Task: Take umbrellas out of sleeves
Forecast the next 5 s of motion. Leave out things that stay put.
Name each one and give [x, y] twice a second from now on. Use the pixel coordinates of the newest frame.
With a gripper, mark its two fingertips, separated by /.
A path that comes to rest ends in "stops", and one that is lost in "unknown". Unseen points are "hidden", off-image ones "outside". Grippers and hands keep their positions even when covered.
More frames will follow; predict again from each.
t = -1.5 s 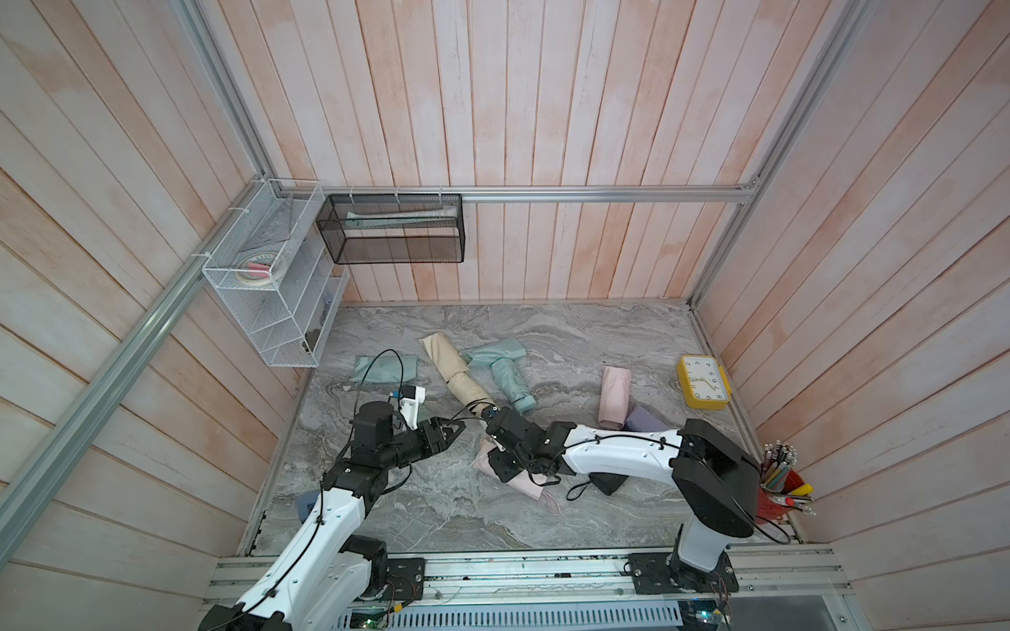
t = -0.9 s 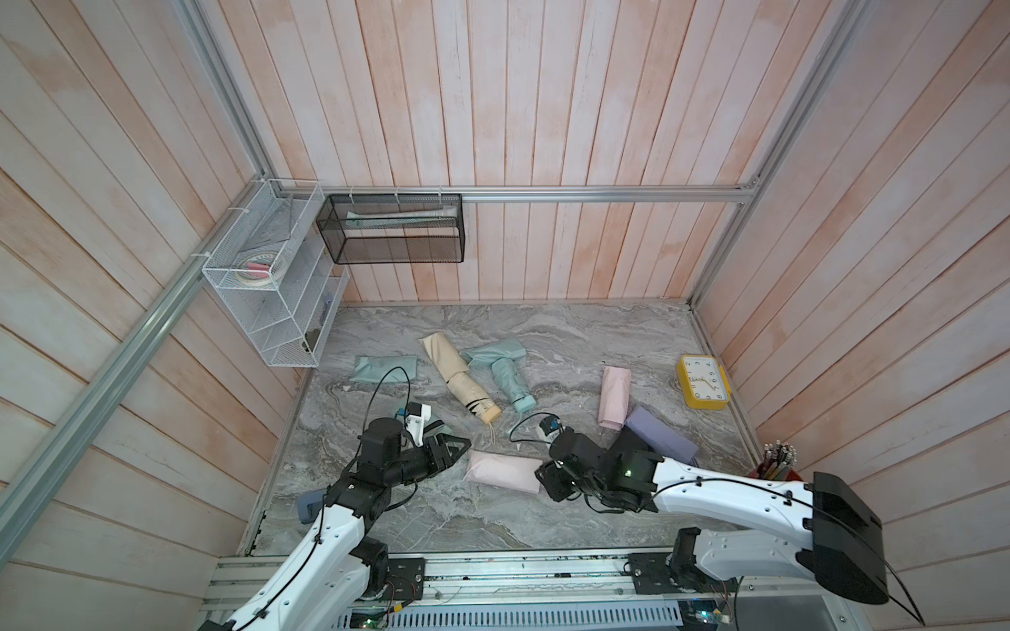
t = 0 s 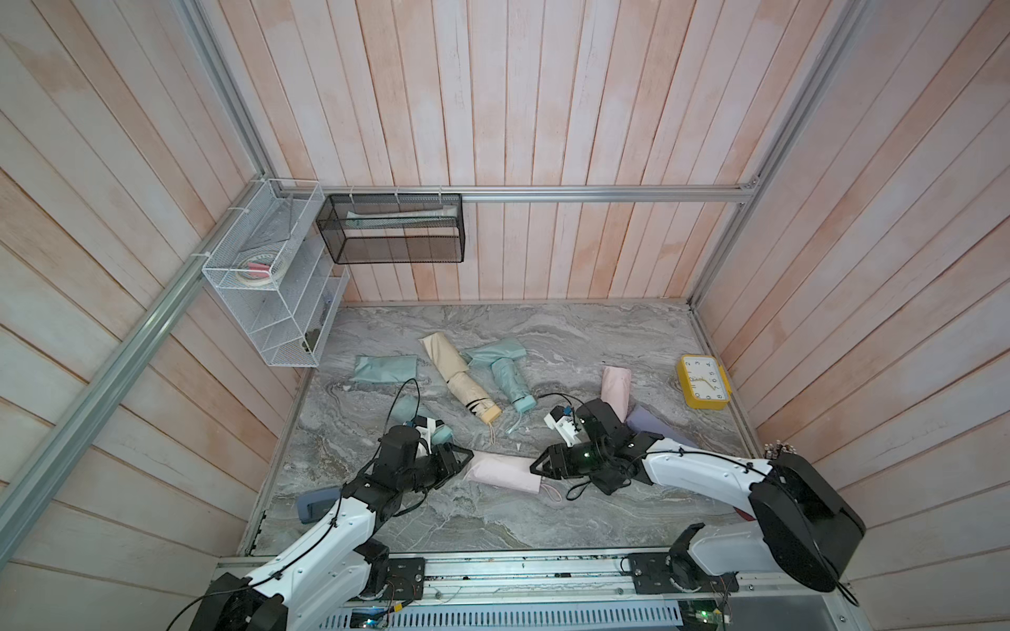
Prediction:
left gripper: [473, 451]/[467, 462] [473, 460]/[468, 470] [472, 469]/[469, 476] [471, 471]/[469, 477] [470, 471]/[468, 477] [467, 472]/[466, 478] [463, 473]/[462, 480] [461, 470]/[459, 475] stops
right gripper: [530, 467]/[541, 476] [532, 467]/[542, 476] [534, 468]/[543, 477] [546, 482]/[552, 490] [551, 488]/[556, 495] [548, 486]/[553, 493] [544, 484]/[549, 491] [530, 493]/[537, 502] [527, 500]/[534, 508] [525, 505]/[531, 512] [523, 507]/[529, 514]

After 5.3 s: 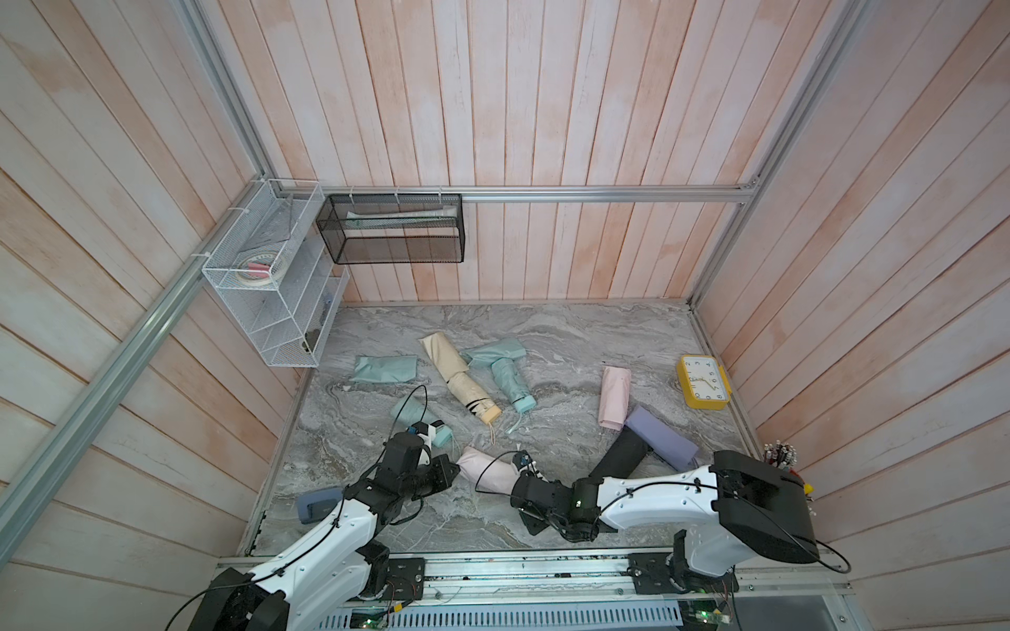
right gripper: [524, 506]/[530, 513] [535, 498]/[540, 505] [538, 495]/[543, 502] [544, 489]/[548, 495] stops

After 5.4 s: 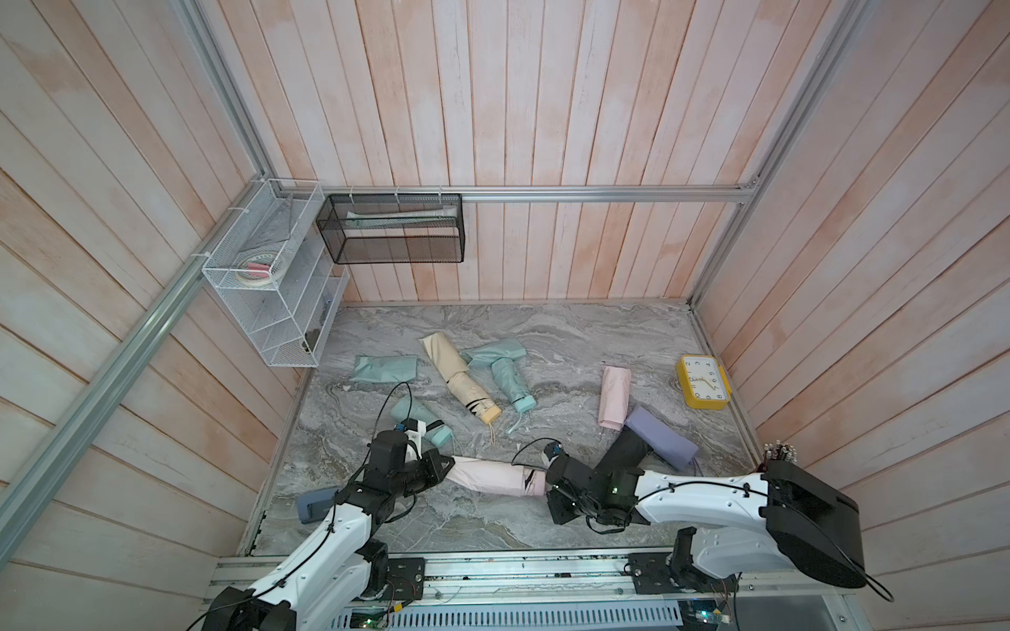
pink umbrella sleeve: [483, 475] [481, 475] [479, 474] [477, 471] [475, 469] [475, 469] [472, 465] [470, 464] [469, 462] [460, 454] [454, 449]
left gripper: [454, 459]/[453, 464] [452, 458]/[451, 463] [451, 456]/[449, 461] [449, 451]/[448, 456] [448, 445]/[447, 450] [448, 445]/[447, 450] [447, 440]/[445, 445] [444, 437]/[443, 442] [442, 434]/[440, 439] [437, 424]/[435, 429] [431, 420]/[429, 425]

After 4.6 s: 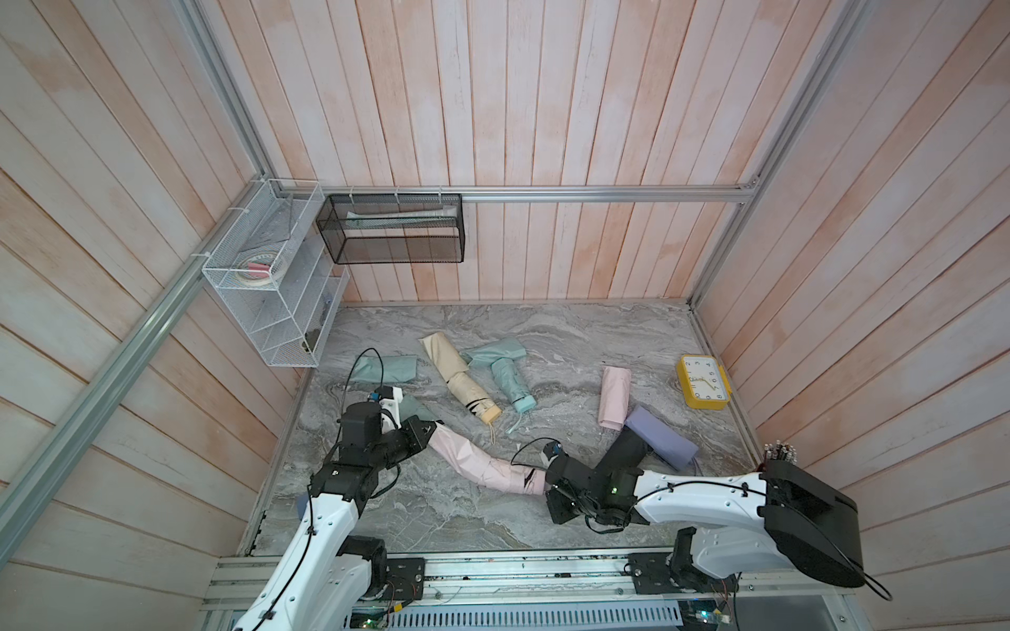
pink folded umbrella: [511, 478] [511, 478] [511, 478] [511, 478] [511, 477] [494, 474] [454, 467] [453, 467] [451, 465] [453, 453] [454, 445]
pink umbrella sleeve: [459, 453] [453, 448] [413, 450] [394, 453] [387, 453] stops
left gripper: [436, 423]/[434, 428] [429, 420]/[428, 424] [400, 425]/[398, 430] [381, 414]/[389, 425] [385, 402]/[395, 423] [411, 419]/[404, 444] [425, 439]/[413, 464] [440, 454]/[423, 481] [459, 480]/[442, 503] [470, 446]/[464, 462] [466, 444]/[456, 464]
right gripper: [548, 487]/[549, 494] [548, 487]/[549, 494] [548, 487]/[549, 494] [542, 487]/[546, 494] [533, 486]/[540, 494] [512, 471]/[519, 480] [472, 440]/[478, 448] [494, 413]/[503, 423] [563, 429]/[576, 446] [612, 423]/[623, 440] [602, 426]/[616, 437]

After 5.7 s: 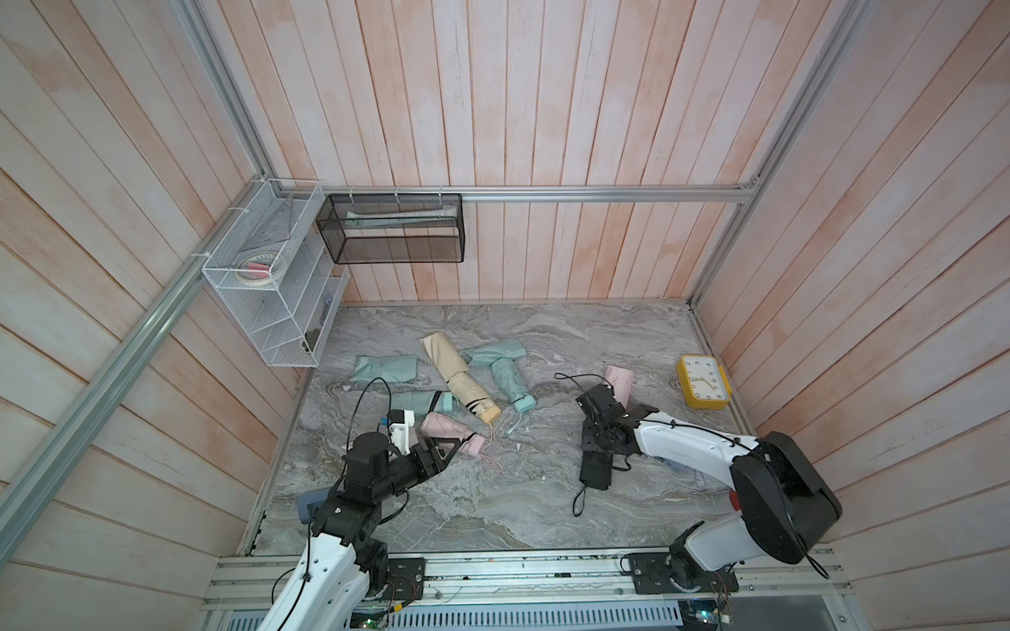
black sleeved umbrella: [597, 454] [547, 475] [524, 512] [512, 519] [499, 505] [489, 495] stops
left gripper: [461, 440]/[445, 465] [459, 449]/[443, 474] [459, 450]/[443, 475] [458, 450]/[443, 476] [458, 453]/[442, 478] [458, 462]/[443, 486] [458, 471]/[443, 495] stops
right gripper: [587, 431]/[606, 434] [520, 465]/[538, 456] [492, 511]/[507, 494] [479, 521]/[488, 502] [483, 504]/[492, 502] [517, 491]/[533, 514] [537, 500]/[552, 521] [537, 507]/[550, 525] [539, 510]/[554, 528] [536, 523]/[550, 541] [540, 535]/[551, 550]

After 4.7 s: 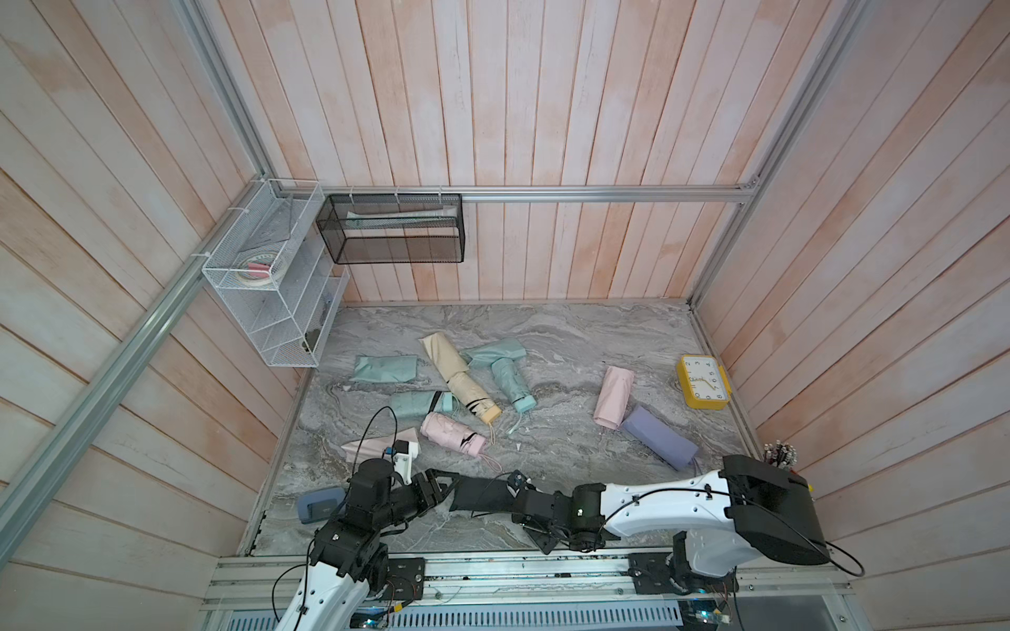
left gripper: [456, 473]/[443, 497] [457, 473]/[443, 497] [458, 473]/[443, 497] [457, 475]/[443, 498] [457, 479]/[442, 500] [454, 489]/[442, 508] [465, 521]/[460, 533] [468, 513]/[464, 528] [470, 506]/[465, 522] [467, 502]/[463, 518] [464, 498]/[461, 516]
right gripper: [532, 532]/[544, 549] [545, 537]/[555, 551] [551, 540]/[560, 552] [549, 528]/[555, 539] [555, 501]/[558, 510] [557, 484]/[559, 492] stops

